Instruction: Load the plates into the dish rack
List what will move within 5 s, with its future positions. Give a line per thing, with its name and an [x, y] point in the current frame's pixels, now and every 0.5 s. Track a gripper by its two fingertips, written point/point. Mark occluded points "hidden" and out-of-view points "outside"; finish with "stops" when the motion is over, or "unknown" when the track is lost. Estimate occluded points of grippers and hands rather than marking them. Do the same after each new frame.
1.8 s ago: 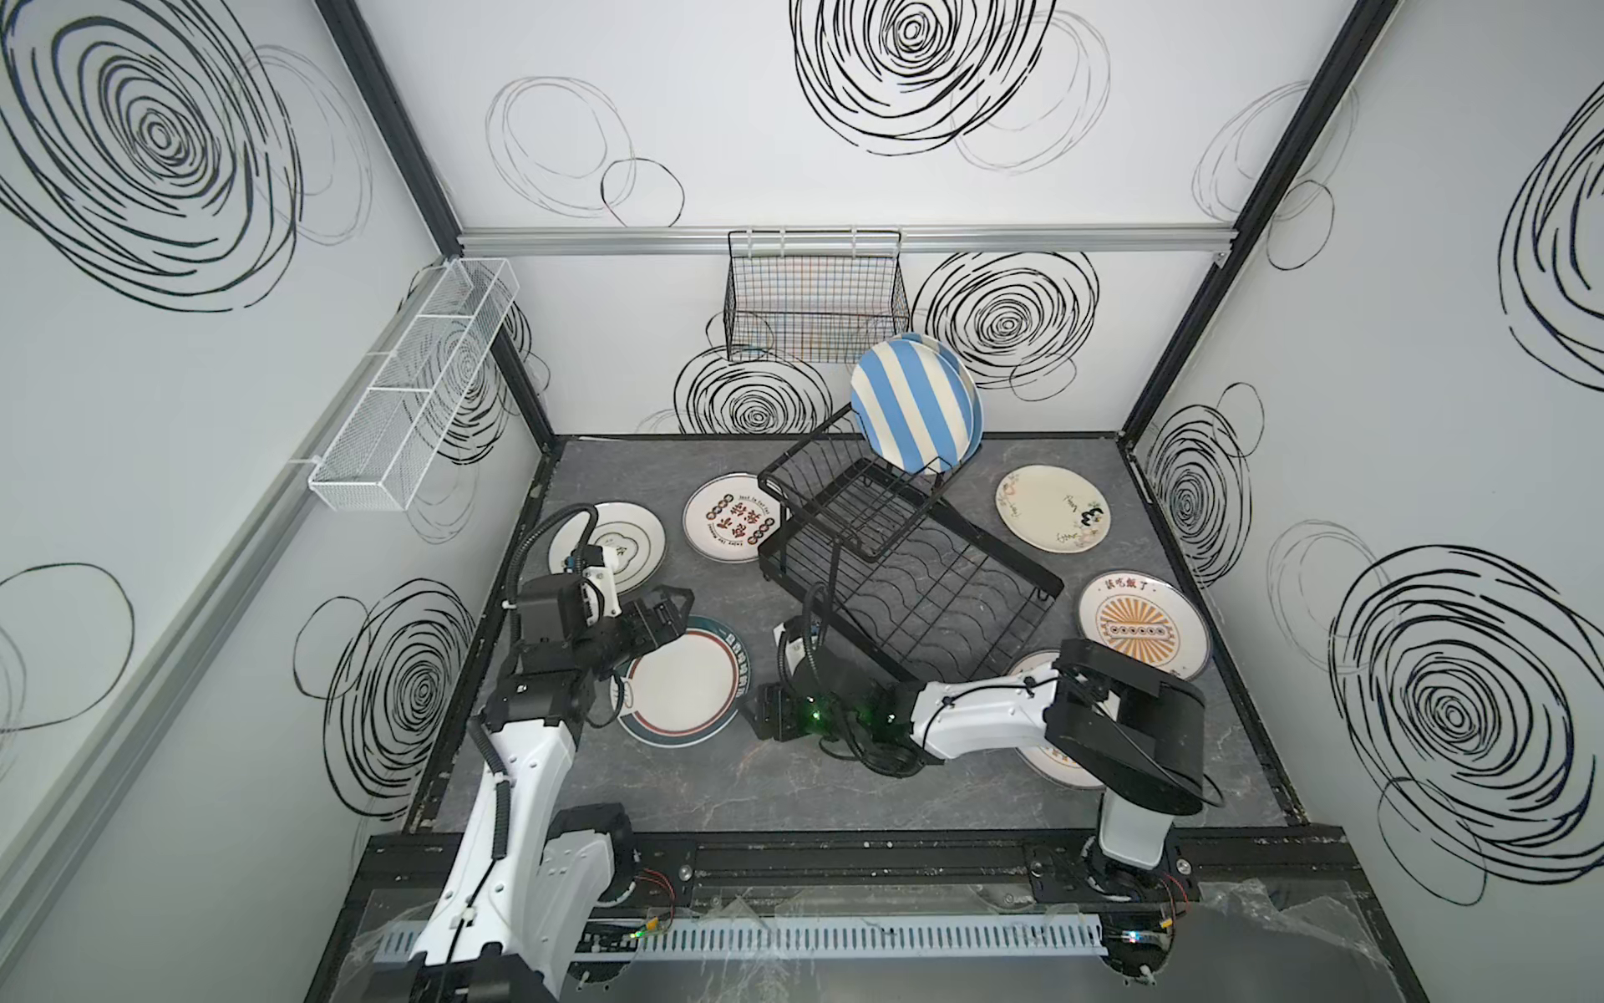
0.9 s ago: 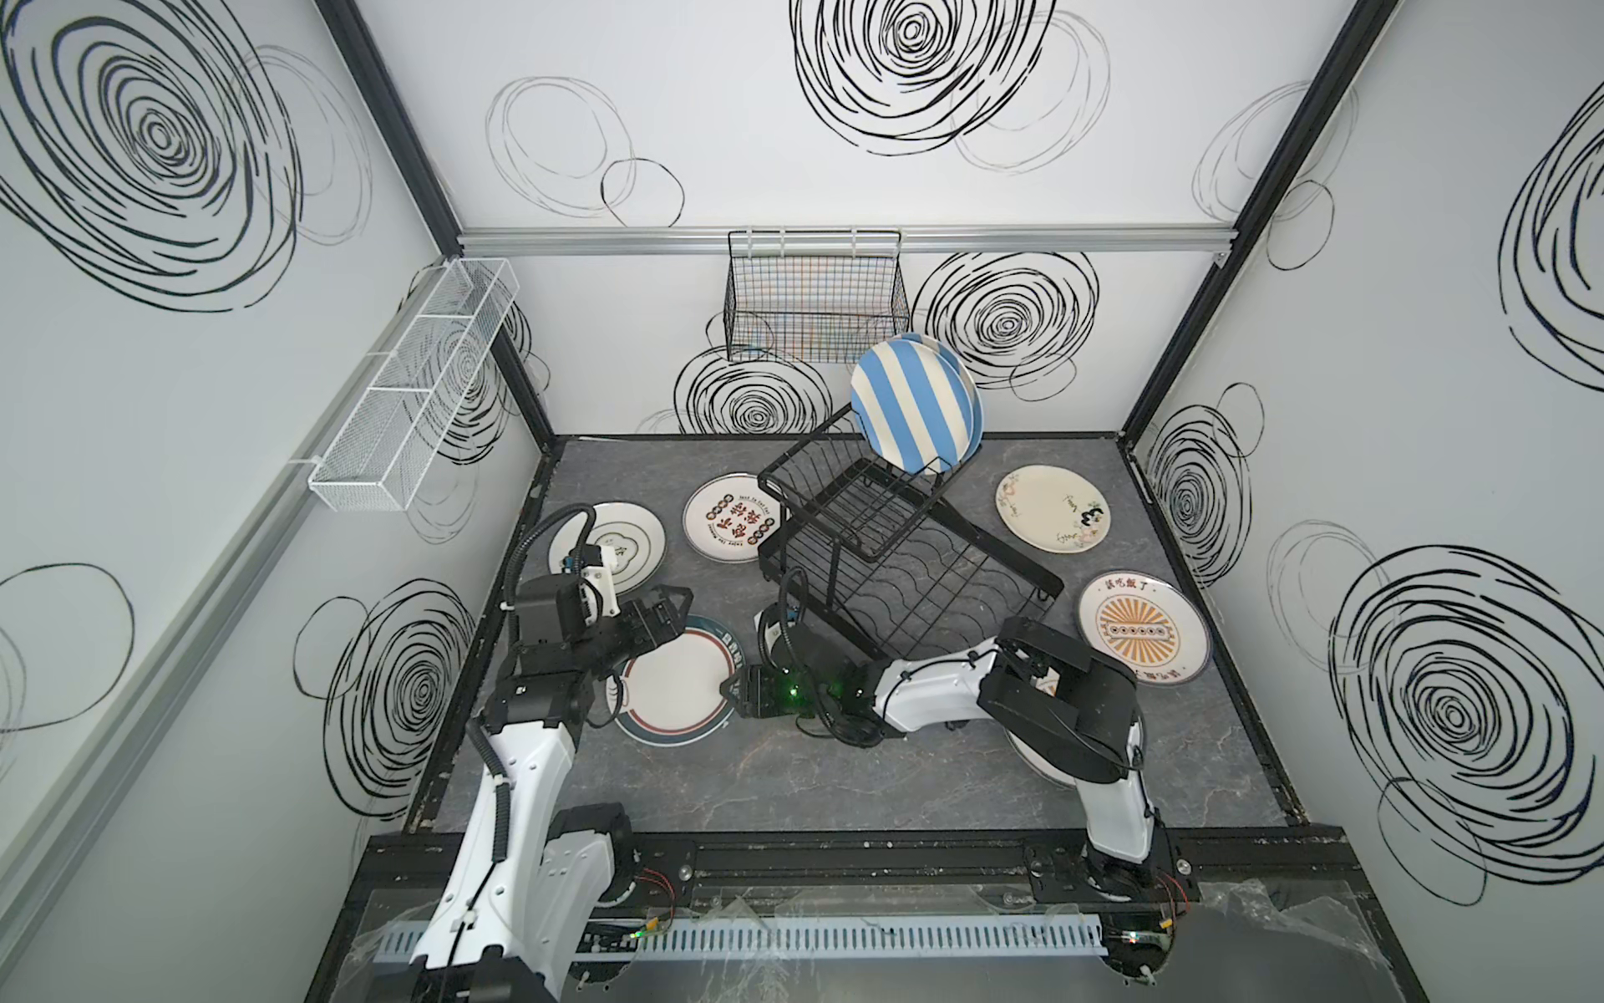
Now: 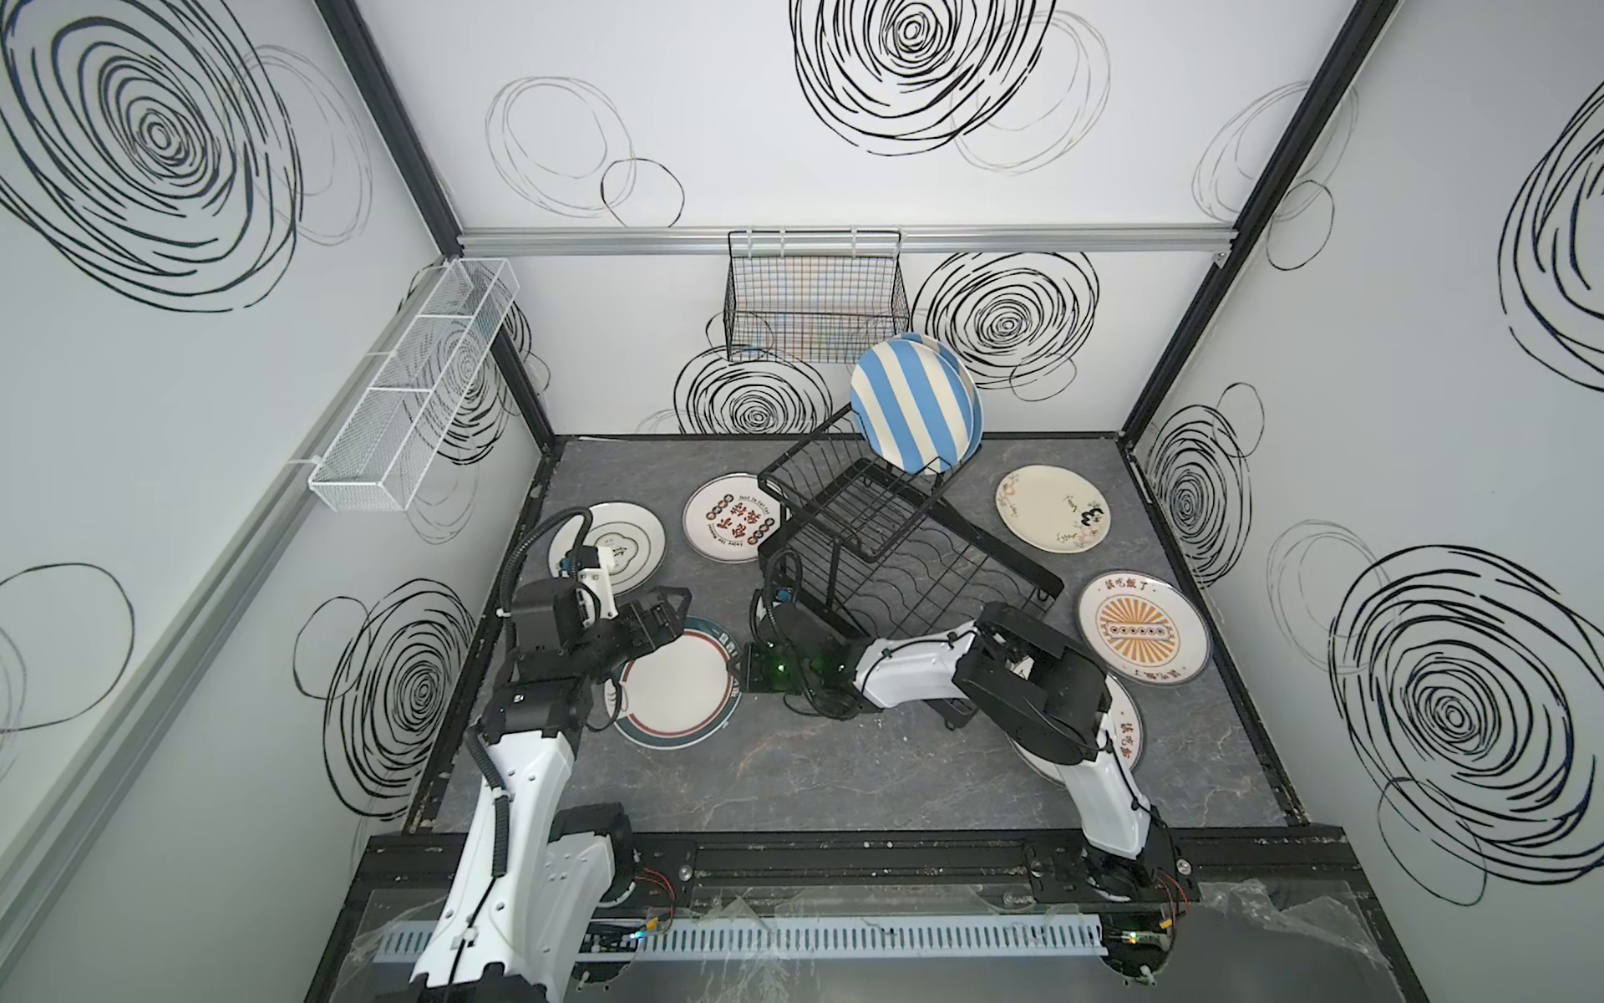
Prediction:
white plate with teal and red rim: [674, 685] [725, 685] [815, 652] [890, 542] [936, 411] [933, 386] [927, 395] [927, 404] [915, 410] [906, 415] [897, 418]
robot's left gripper: [643, 612]/[688, 594] [642, 611]/[688, 593] [659, 611]/[703, 598] [683, 616]/[728, 609] [696, 623]/[742, 619] [696, 628]/[743, 623] stops
robot's right gripper: [731, 669]/[735, 669] [771, 662]/[773, 662] [870, 635]/[872, 635] [957, 531]/[959, 530] [998, 392]/[1002, 391] [982, 370]/[985, 369] [974, 381]/[978, 380] [972, 391]/[975, 390] [956, 399]/[959, 398] [950, 402]/[953, 401] [937, 405]/[940, 404]

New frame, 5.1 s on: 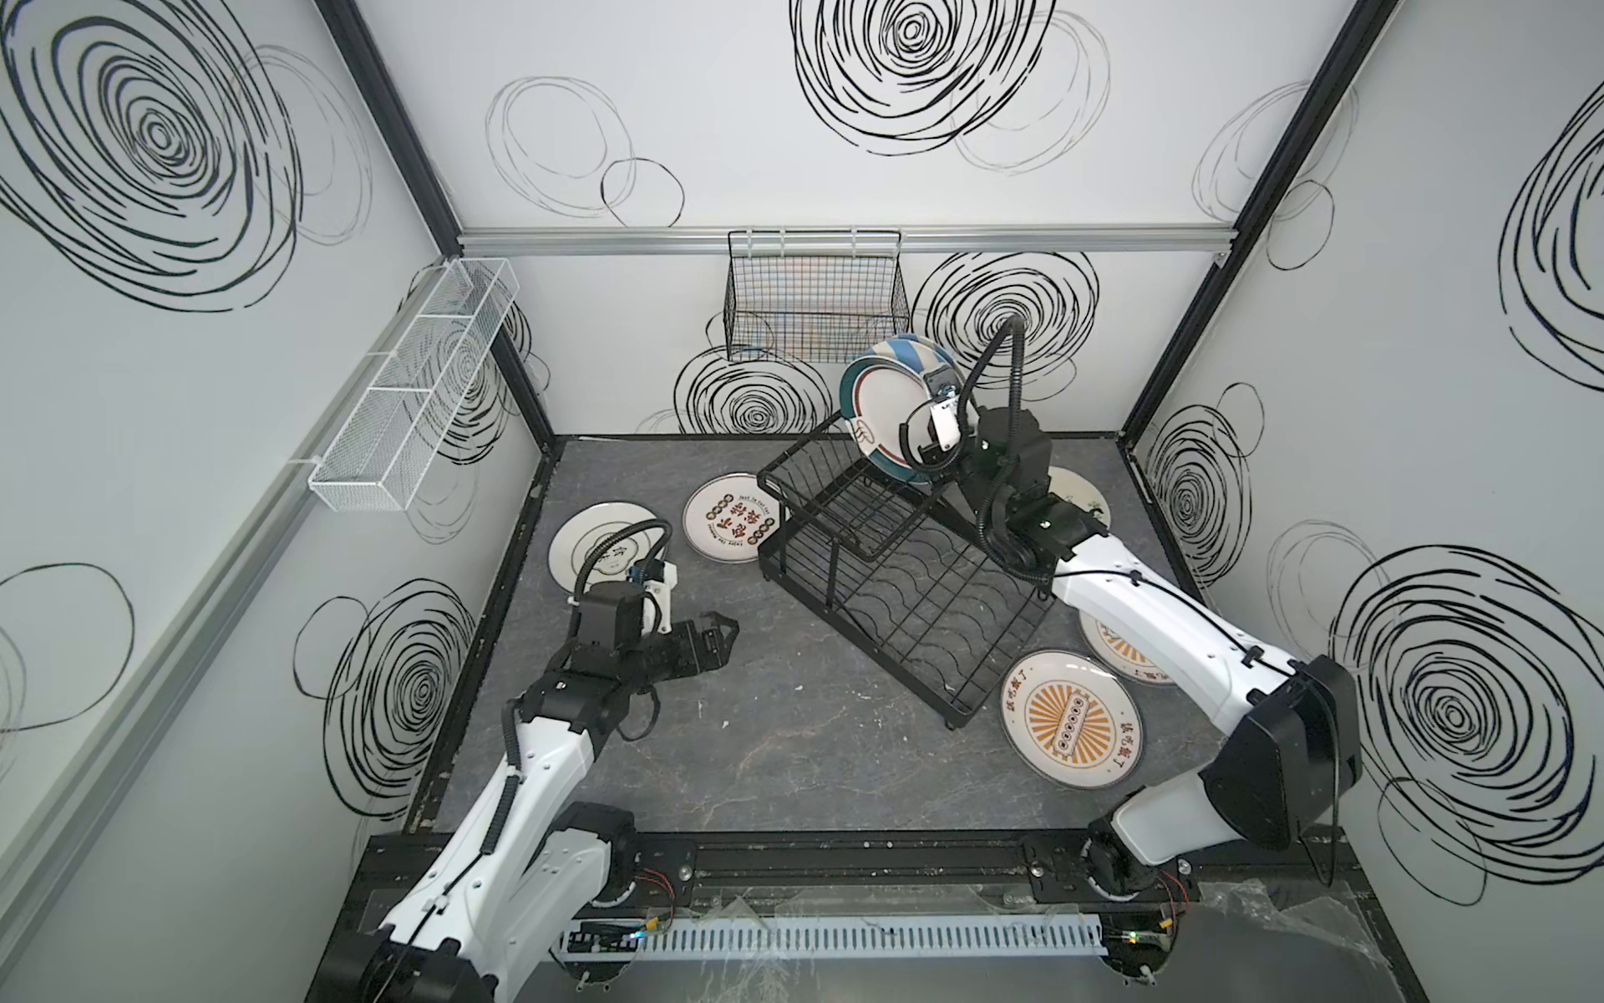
white plate with black emblem: [606, 547] [606, 547] [606, 547] [605, 549] [601, 552] [609, 552] [634, 587] [656, 605] [665, 613] [669, 619] [690, 642]
robot's left gripper: [687, 635]/[737, 626] [672, 591]/[724, 577] [667, 531]/[723, 520] [614, 547]/[665, 527] [618, 560]/[667, 540] [635, 579]/[682, 556] [672, 616]/[721, 596] [708, 672]/[757, 655] [701, 623]/[755, 611] [694, 641]/[748, 632] [727, 674]/[781, 669]
robot's right gripper: [930, 407]/[940, 402] [910, 412]/[961, 388] [940, 509]/[1001, 476] [886, 660]/[933, 618] [864, 659]/[909, 616] [865, 658]/[912, 612] [877, 632]/[923, 592] [863, 648]/[902, 617] [853, 666]/[892, 641] [871, 656]/[912, 635] [879, 650]/[923, 631]

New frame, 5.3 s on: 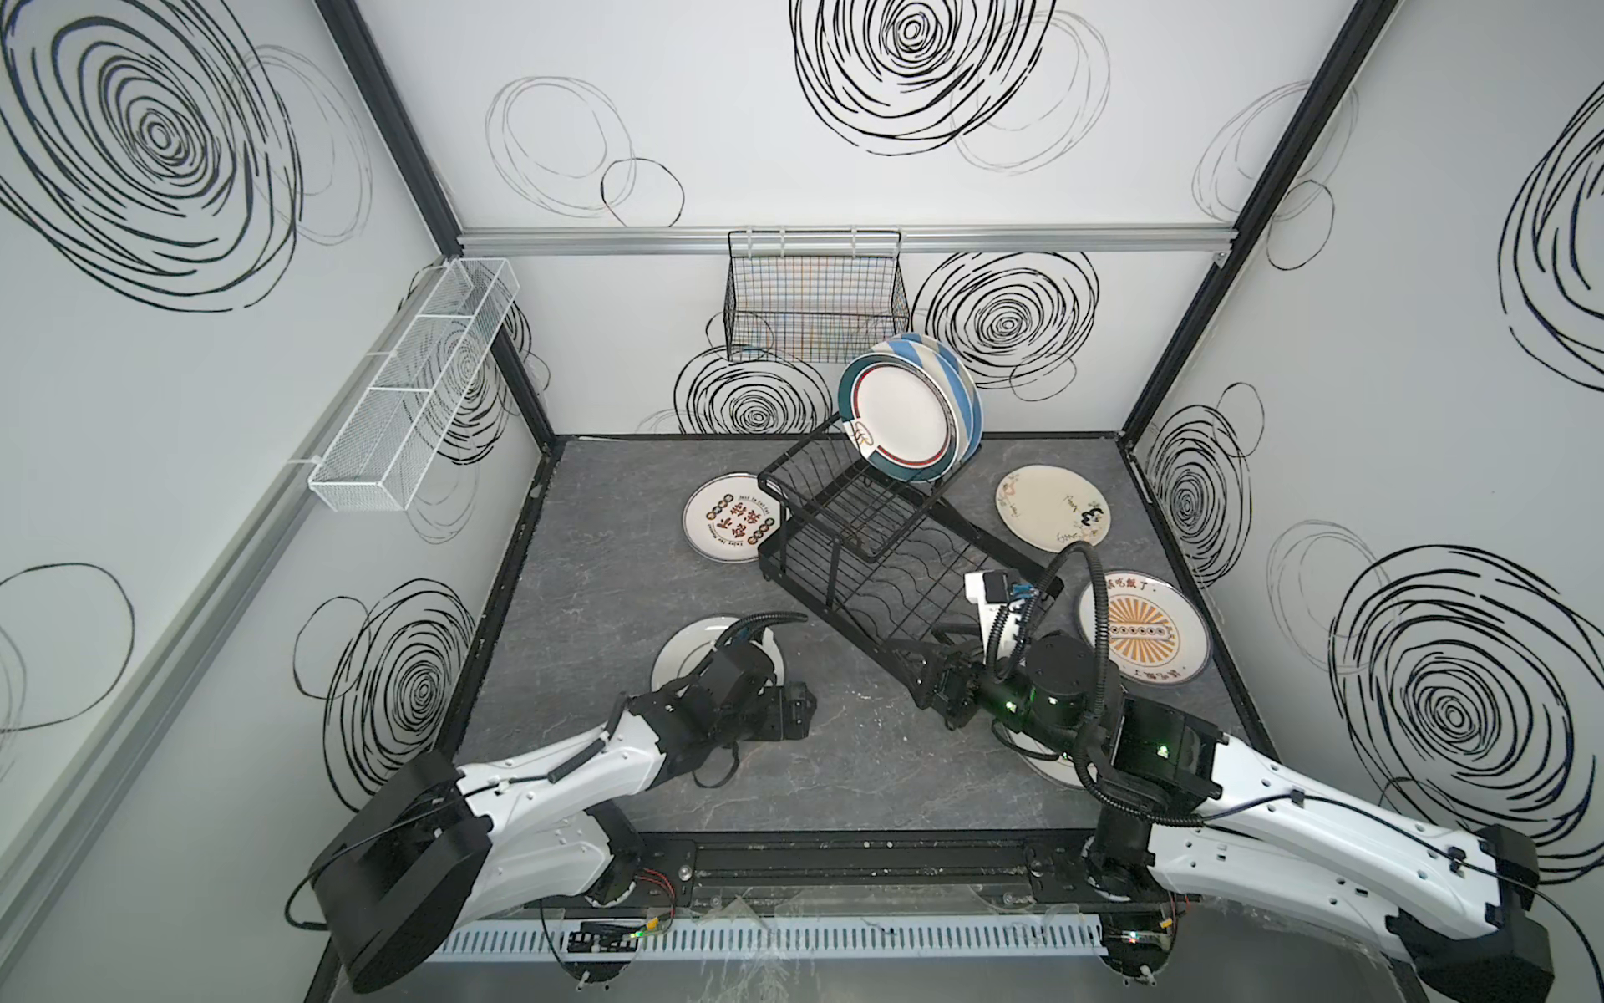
white plate with black emblem: [717, 672] [719, 679] [719, 682] [719, 682] [719, 682] [719, 683] [731, 686] [793, 662] [875, 573] [944, 478] [938, 415]
robot's left gripper: [762, 702]/[815, 702] [667, 600]/[718, 583] [660, 615]/[708, 600] [662, 615]/[709, 601] [662, 614]/[709, 600] [665, 613]/[711, 600] [664, 612]/[711, 599] [667, 612]/[715, 600] [687, 619]/[737, 613] stops
robot's right gripper: [884, 647]/[927, 632] [824, 710]/[865, 705] [773, 712]/[811, 715] [761, 691]/[797, 694] [770, 688]/[787, 690] [777, 684]/[786, 686] [788, 675]/[790, 675] [849, 658]/[851, 658] [933, 579]/[936, 579] [1017, 474]/[1020, 474] [996, 408]/[1000, 407]

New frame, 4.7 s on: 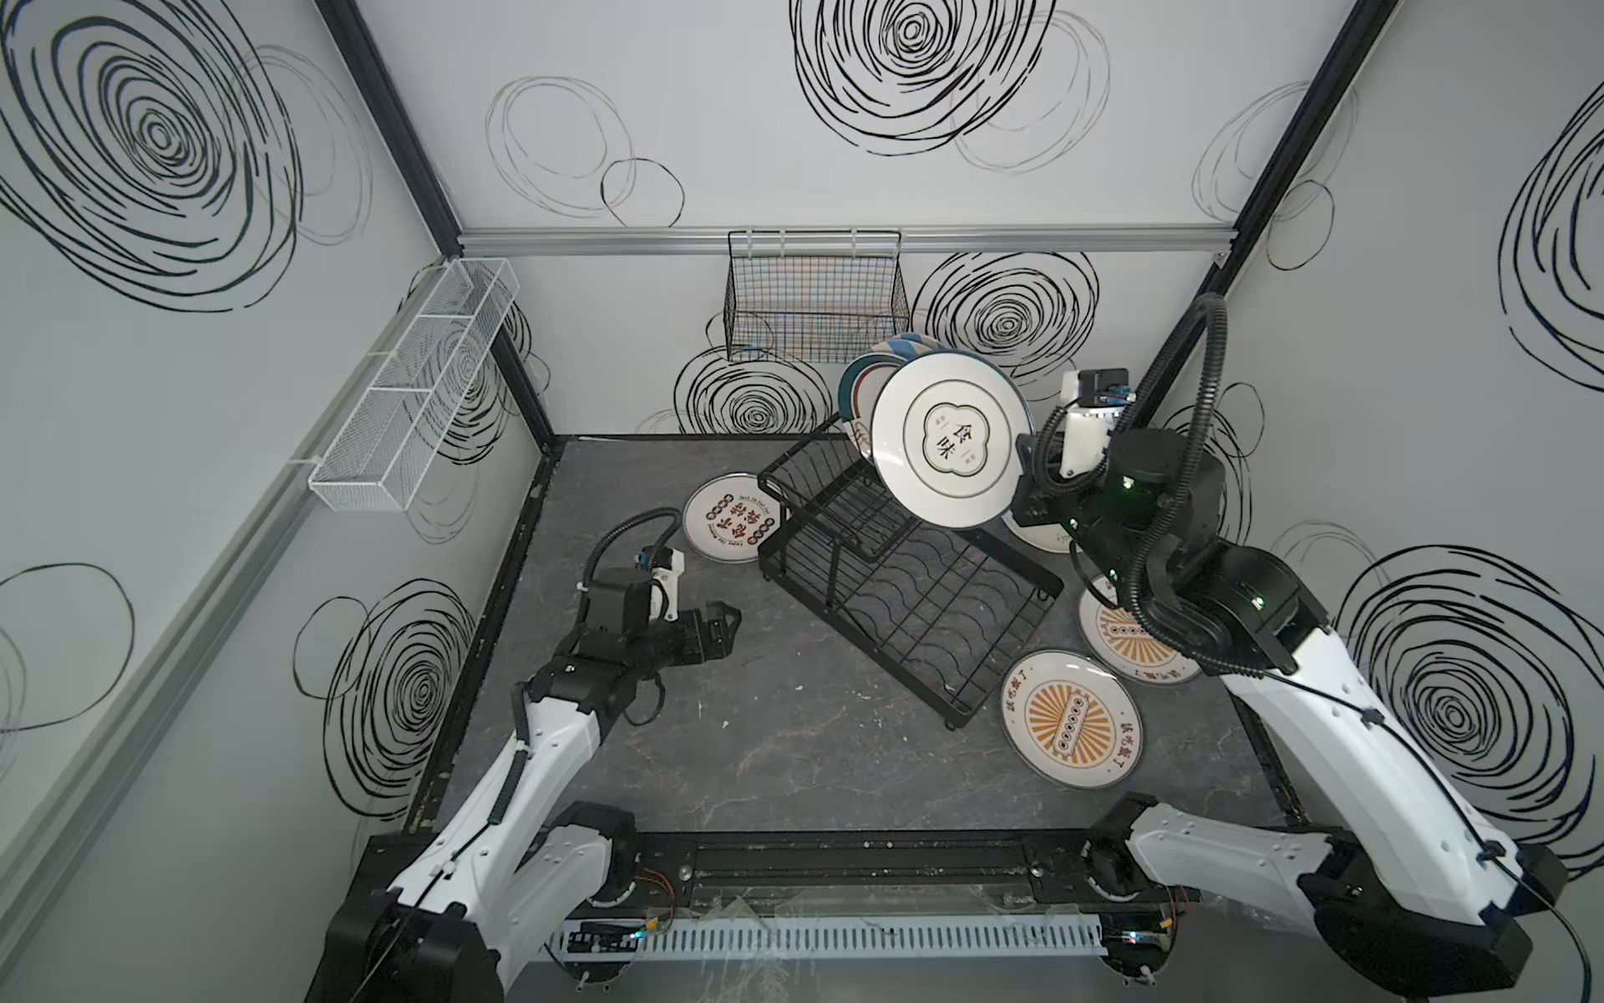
white plate with black emblem: [950, 439] [932, 404] [937, 406] [927, 412] [923, 413] [921, 413] [903, 420] stops
robot's left gripper: [689, 621]/[741, 616] [688, 622]/[740, 617] [687, 622]/[739, 617] [687, 623]/[739, 618] [687, 623]/[739, 618] [687, 624]/[740, 618] [687, 624]/[740, 619] [686, 624]/[738, 618] [670, 615]/[723, 605] [674, 546]/[726, 535] [698, 511]/[748, 504]
robot's right gripper: [1014, 437]/[1017, 437] [992, 404]/[996, 403] [990, 409]/[993, 408] [977, 415]/[980, 414] [975, 411]/[978, 410] [974, 415]/[977, 414] [951, 420]/[953, 419] [929, 420]/[931, 419] [908, 426]/[944, 412] [975, 432]/[1042, 415] [983, 601]/[1033, 579]

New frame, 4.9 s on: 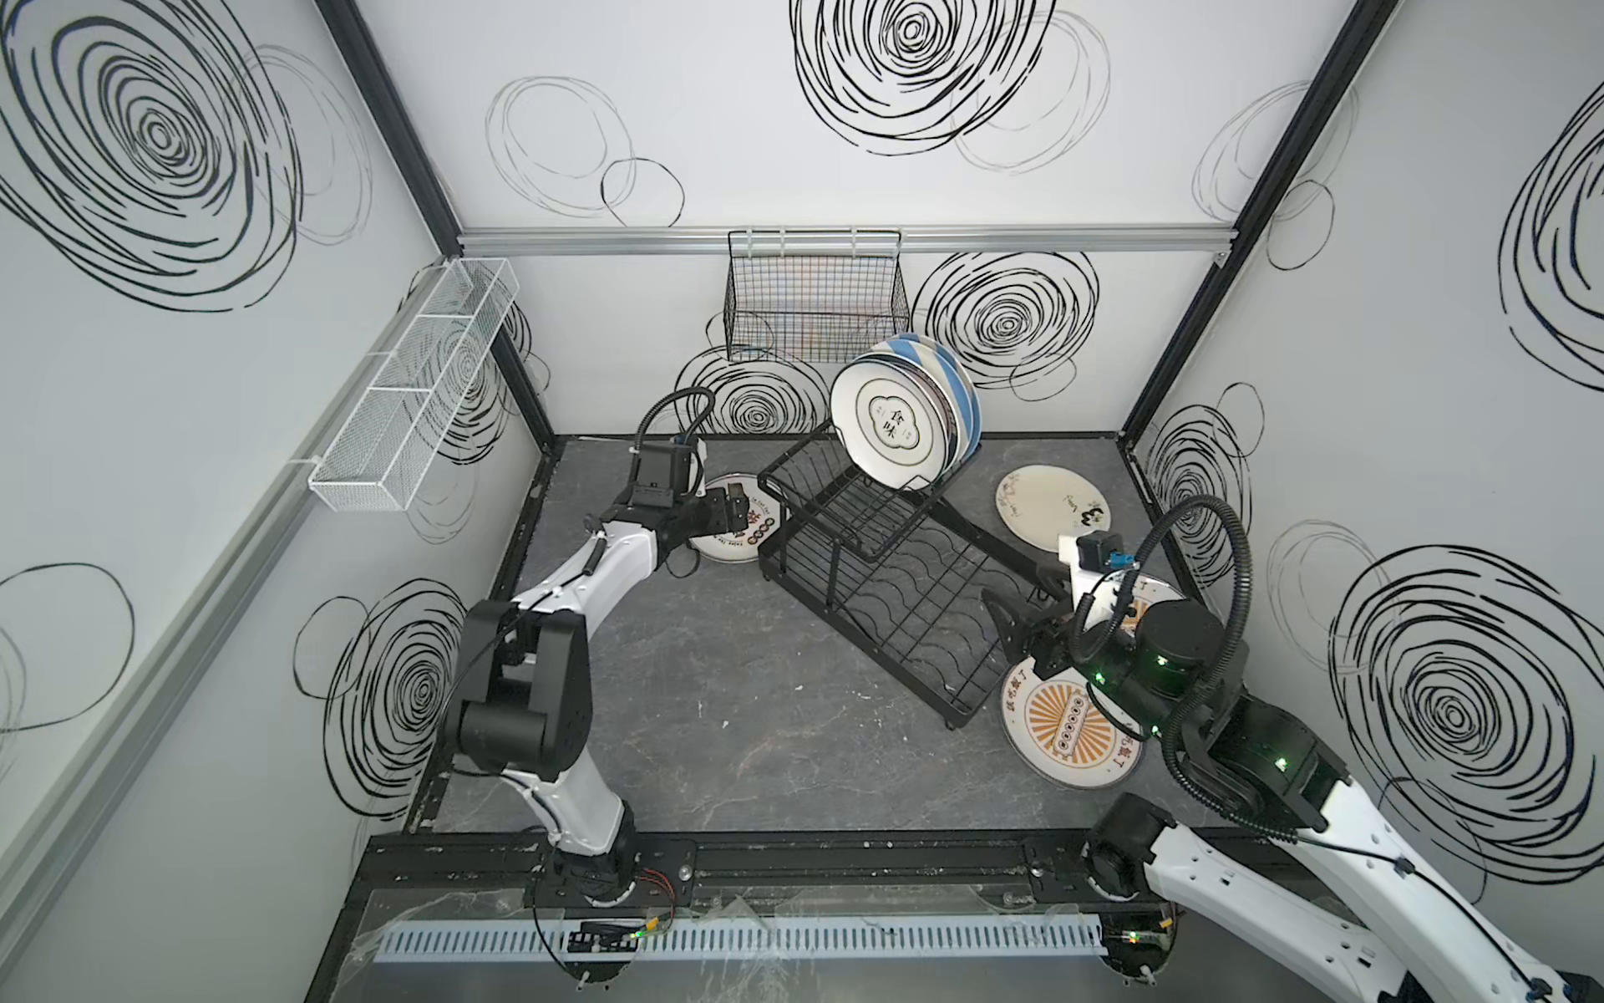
white plate with red characters: [737, 517] [734, 517] [728, 519] [709, 535] [698, 573] [694, 603] [690, 633] [687, 657] stops
robot's left gripper: [697, 509]/[748, 503] [704, 502]/[752, 498] [699, 523]/[747, 520] [678, 552]/[727, 547] [708, 616]/[759, 610] [722, 681]/[773, 671] [733, 691]/[782, 679] [719, 669]/[768, 655] [658, 599]/[703, 581] [650, 609]/[697, 592] [650, 610]/[696, 593]
robot's right gripper: [979, 593]/[1029, 570] [989, 606]/[1041, 587] [974, 612]/[1025, 594] [971, 613]/[1021, 594] [962, 618]/[1010, 595] [939, 621]/[980, 600] [897, 654]/[934, 635] [846, 704]/[883, 688] [758, 700]/[798, 694] [729, 685]/[760, 683] [730, 673]/[752, 673]

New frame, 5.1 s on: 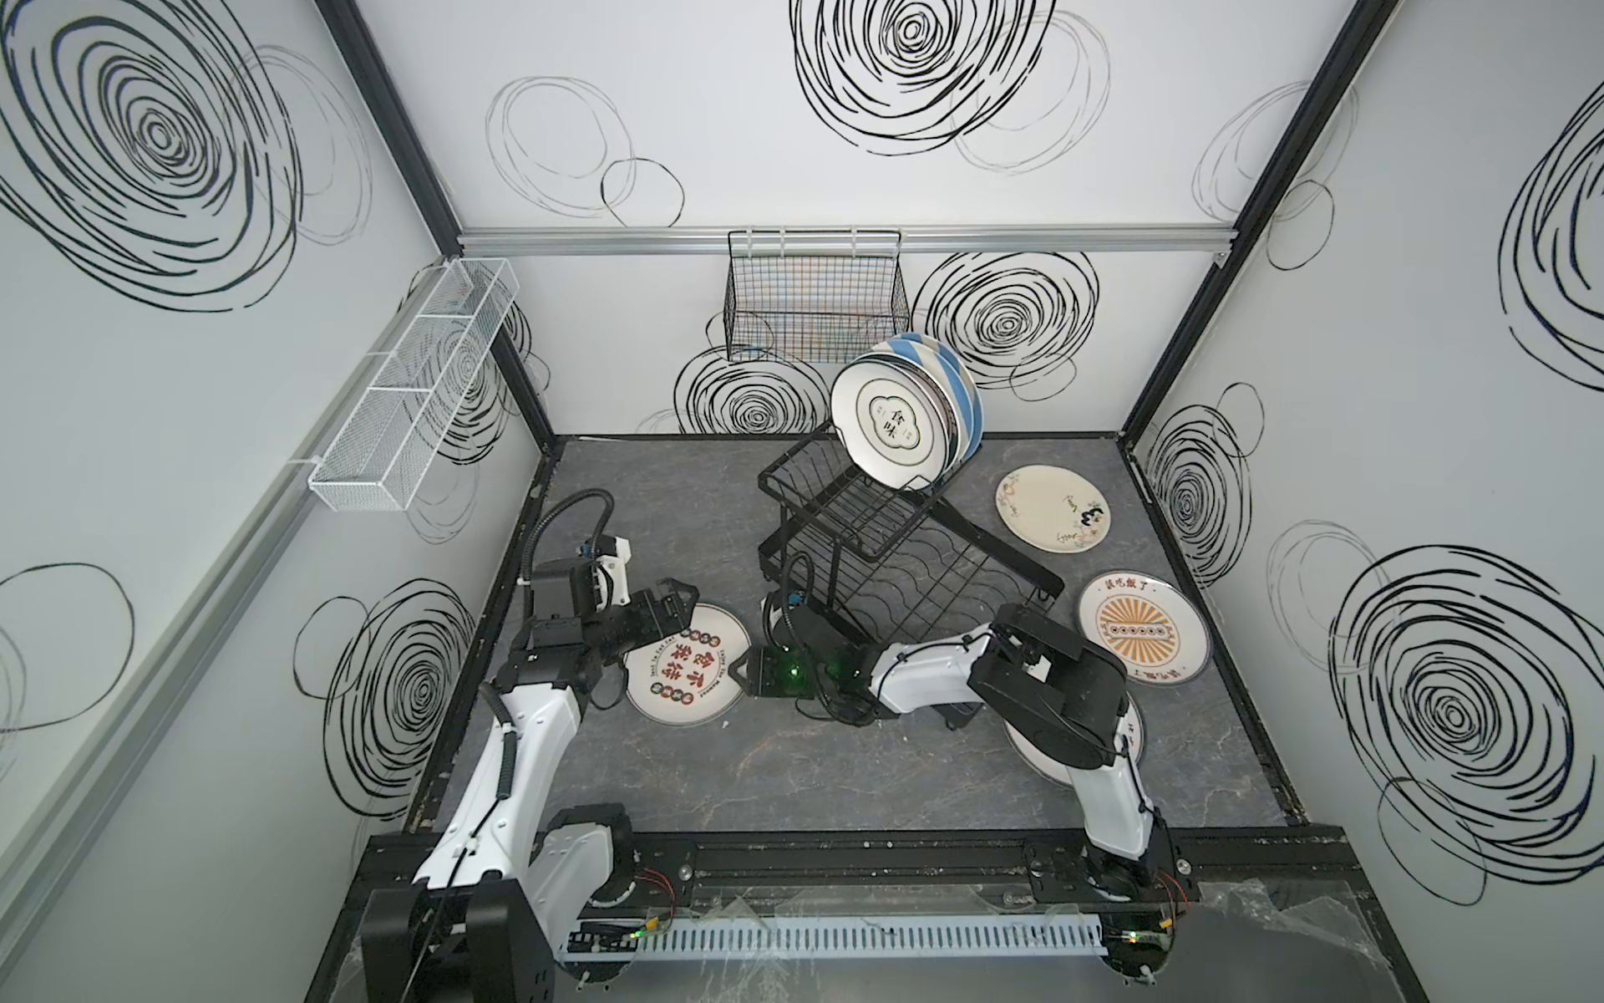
white plate with red characters: [687, 662] [687, 662] [714, 675] [789, 667] [845, 603] [889, 482] [936, 426] [941, 424] [931, 425] [918, 427] [907, 429]
robot's left gripper: [650, 609]/[696, 592] [650, 606]/[697, 590] [649, 603]/[696, 589] [657, 601]/[704, 589] [671, 603]/[719, 595] [690, 606]/[739, 604] stops
robot's right gripper: [733, 670]/[751, 671] [743, 662]/[748, 663] [771, 663]/[773, 664] [842, 655]/[844, 655] [903, 615]/[905, 614] [957, 472]/[960, 472] [996, 432]/[1000, 432] [999, 429]/[1002, 428] [984, 424]/[987, 423] [971, 424]/[974, 424] [956, 430]/[959, 429]

